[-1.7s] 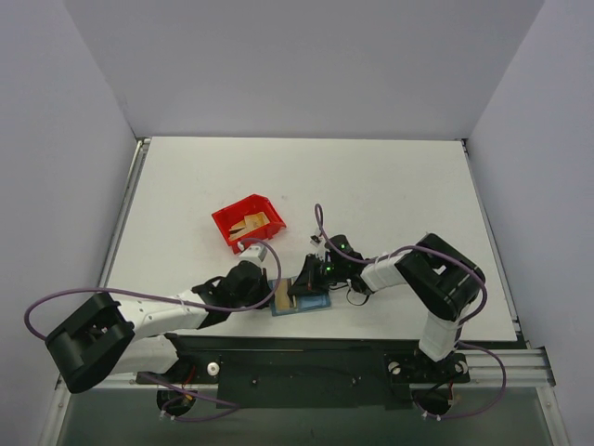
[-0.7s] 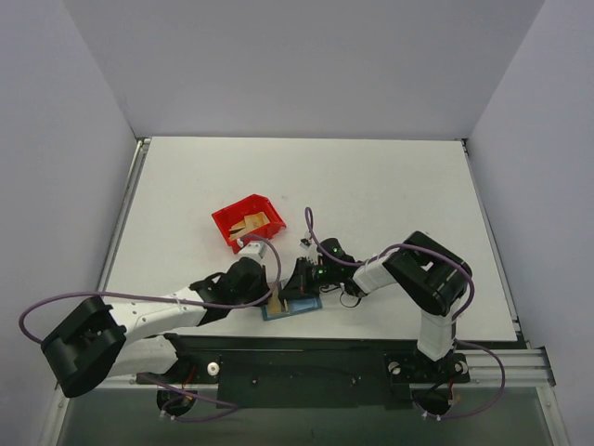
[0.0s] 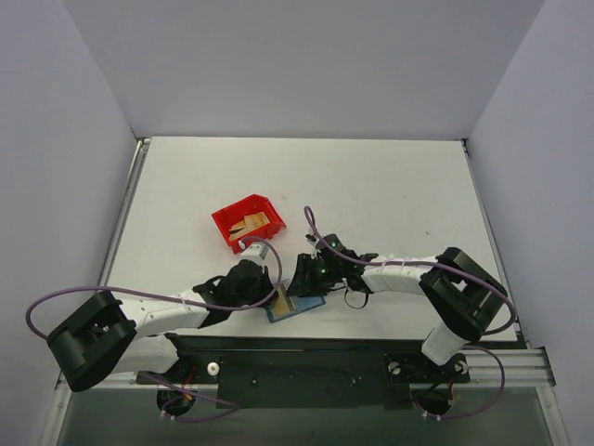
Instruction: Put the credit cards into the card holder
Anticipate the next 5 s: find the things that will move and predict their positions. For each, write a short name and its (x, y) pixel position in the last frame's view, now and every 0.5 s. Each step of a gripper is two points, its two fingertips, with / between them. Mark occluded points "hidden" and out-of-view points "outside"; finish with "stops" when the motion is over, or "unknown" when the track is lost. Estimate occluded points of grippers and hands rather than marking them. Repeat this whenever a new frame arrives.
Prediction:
robot's left gripper: (276, 294)/(276, 294) (274, 294)/(274, 294) (271, 296)/(271, 296) (267, 300)/(267, 300) (262, 306)/(262, 306) (265, 304)/(265, 304) (265, 304)/(265, 304) (261, 304)/(261, 304) (251, 280)/(254, 280) (206, 246)/(224, 236) (215, 235)/(231, 225)
robot's right gripper: (288, 293)/(298, 294) (298, 294)/(302, 294) (293, 294)/(297, 294) (287, 295)/(291, 294) (286, 295)/(290, 295) (285, 296)/(288, 295) (283, 295)/(286, 295) (286, 294)/(292, 293) (294, 271)/(303, 270) (300, 249)/(309, 249) (304, 252)/(313, 252)

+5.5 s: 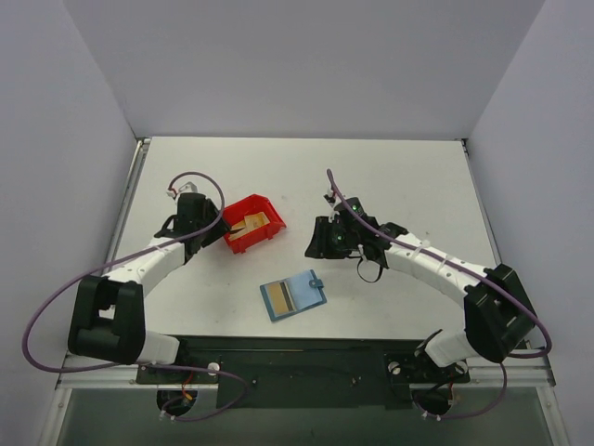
red plastic bin: (249, 223) (251, 224) (254, 226) (252, 229) (264, 236) (284, 260) (283, 265) (282, 264) (280, 261) stops
gold credit card: (255, 222) (258, 223) (263, 226) (262, 230) (275, 239) (297, 264) (296, 267) (294, 266) (289, 263) (282, 263) (277, 266)
gold credit card: (242, 229) (244, 230) (247, 231) (243, 235) (256, 243) (274, 267) (273, 270) (272, 270) stops
robot's left gripper: (216, 233)/(229, 225) (221, 227)/(225, 225) (224, 229)/(227, 227) (221, 229)/(224, 227) (230, 235)/(233, 233) (254, 257)/(256, 256) (251, 261)/(254, 261) stops
robot's right gripper: (307, 254)/(316, 254) (315, 258)/(324, 258) (318, 258)/(327, 258) (323, 256)/(333, 256) (325, 251)/(335, 250) (323, 240)/(333, 238) (309, 254)/(317, 251) (293, 269)/(303, 266) (279, 264)/(292, 260) (276, 258)/(291, 254) (277, 255)/(292, 252)

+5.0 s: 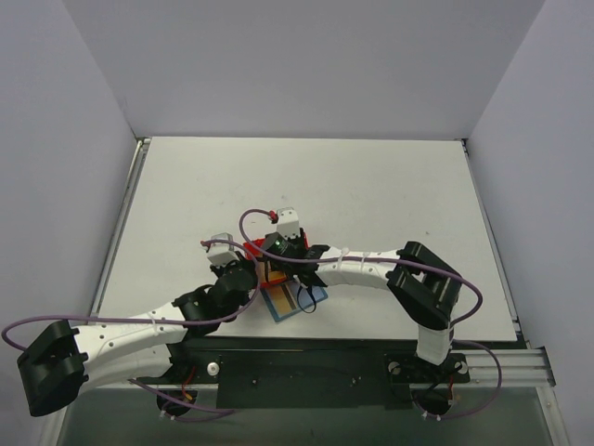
red plastic bin: (278, 259) (278, 259) (279, 259) (278, 259) (277, 259) (275, 259) (274, 252) (261, 234) (237, 215) (230, 213) (230, 213)
gold credit card: (277, 266) (275, 267) (275, 267) (277, 268) (280, 268) (282, 265) (297, 252) (315, 233) (332, 235) (339, 237) (345, 230)
gold credit card: (268, 267) (268, 267) (269, 267) (268, 267) (267, 267) (267, 266) (268, 259) (257, 240) (235, 219) stops
robot's left gripper: (249, 261)/(252, 260) (248, 260)/(251, 259) (249, 260)/(252, 259) (249, 260)/(252, 260) (249, 261)/(252, 260) (247, 260)/(250, 259) (248, 258)/(251, 257) (233, 234)/(236, 232) (207, 219)/(210, 216) (200, 220)/(206, 214) (190, 196)/(205, 182)
robot's right gripper: (277, 255)/(292, 252) (281, 252)/(295, 249) (284, 250)/(297, 247) (294, 247)/(306, 245) (299, 252)/(307, 250) (300, 249)/(303, 248) (295, 246)/(297, 245) (320, 218)/(323, 218) (336, 228)/(338, 228) (343, 229)/(345, 229) (355, 221)/(357, 221)

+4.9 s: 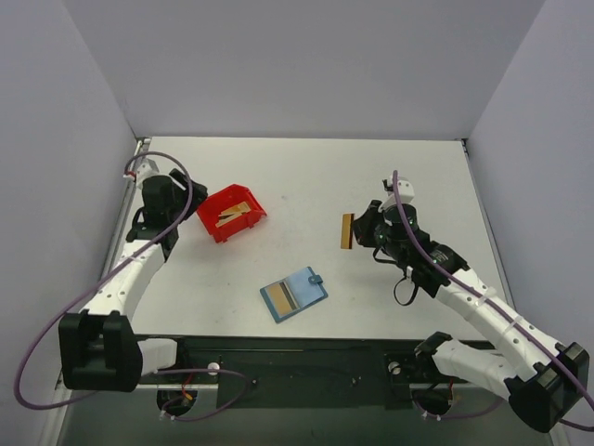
gold credit card: (347, 231) (330, 218) (315, 206) (314, 207) (313, 209) (316, 210) (316, 210) (316, 212) (317, 215) (319, 218) (329, 244)
robot's left gripper: (189, 202)/(204, 187) (242, 191)/(255, 186) (273, 202)/(281, 202) (293, 209)/(300, 210) (306, 207)/(307, 207) (309, 208)/(309, 208) (309, 207)/(309, 207) (310, 209)/(310, 209) (311, 212)/(311, 212) (308, 213)/(312, 212) (268, 232)/(280, 231)
robot's right gripper: (352, 223)/(355, 223) (344, 204)/(346, 204) (323, 197)/(324, 197) (322, 198)/(322, 198) (321, 200)/(321, 200) (318, 204)/(320, 205) (316, 212)/(318, 213) (316, 213)/(319, 214) (318, 214)/(319, 215) (320, 216)/(321, 216) (328, 247)/(330, 247)

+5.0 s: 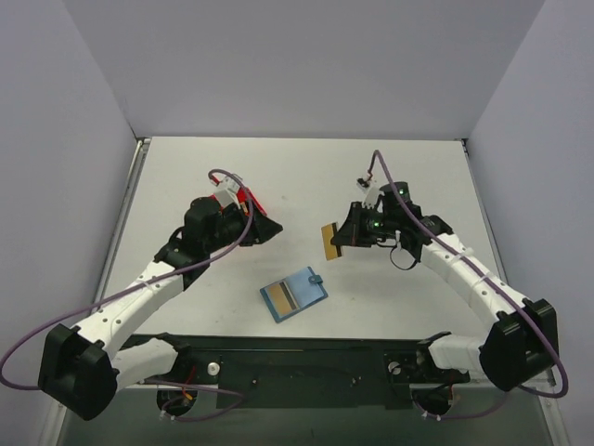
gold credit card: (331, 241) (312, 278) (318, 280) (319, 281) (312, 284) (304, 286) (301, 288) (301, 288) (305, 285) (310, 283) (315, 282)
robot's left gripper: (269, 227)/(281, 226) (274, 277)/(274, 277) (285, 291)/(285, 291) (288, 292)/(288, 292) (290, 290)/(290, 290) (290, 291)/(290, 291) (293, 286)/(293, 286) (296, 284)/(296, 284) (290, 292)/(290, 292) stops
robot's right gripper: (331, 241)/(332, 241) (310, 279)/(312, 279) (316, 280)/(318, 280) (319, 281)/(321, 280) (311, 284)/(313, 283) (304, 286)/(306, 286) (301, 288)/(303, 287) (301, 288)/(304, 288) (303, 286)/(305, 285) (312, 281)/(314, 281) (314, 282)/(316, 282)

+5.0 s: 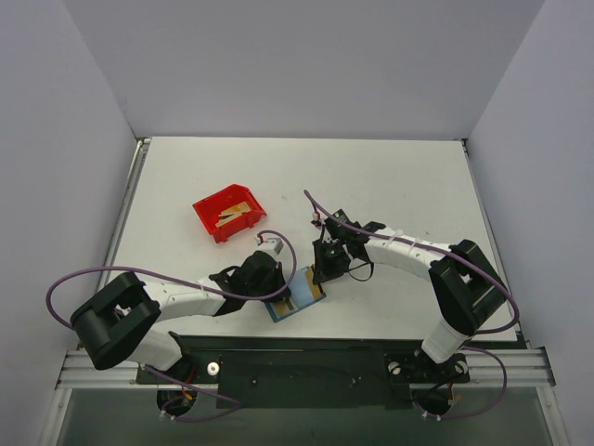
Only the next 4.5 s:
gold credit card: (315, 282) (310, 284) (311, 285) (315, 285) (311, 284) (305, 284) (296, 284) (289, 297) (292, 291) (296, 283)
robot's left gripper: (289, 293)/(289, 293) (290, 292)/(290, 292) (290, 292)/(290, 292) (290, 292)/(290, 292) (290, 292)/(290, 292) (286, 294)/(286, 294) (281, 289)/(281, 289) (271, 276)/(271, 276) (268, 302)/(268, 302) (275, 300)/(275, 300)
robot's right gripper: (314, 282)/(316, 282) (309, 284)/(311, 283) (312, 285)/(314, 285) (316, 285)/(319, 284) (310, 285)/(313, 285) (303, 286)/(305, 285) (295, 284)/(297, 284) (288, 297)/(289, 297) (286, 296)/(288, 296) (296, 283)/(298, 283)

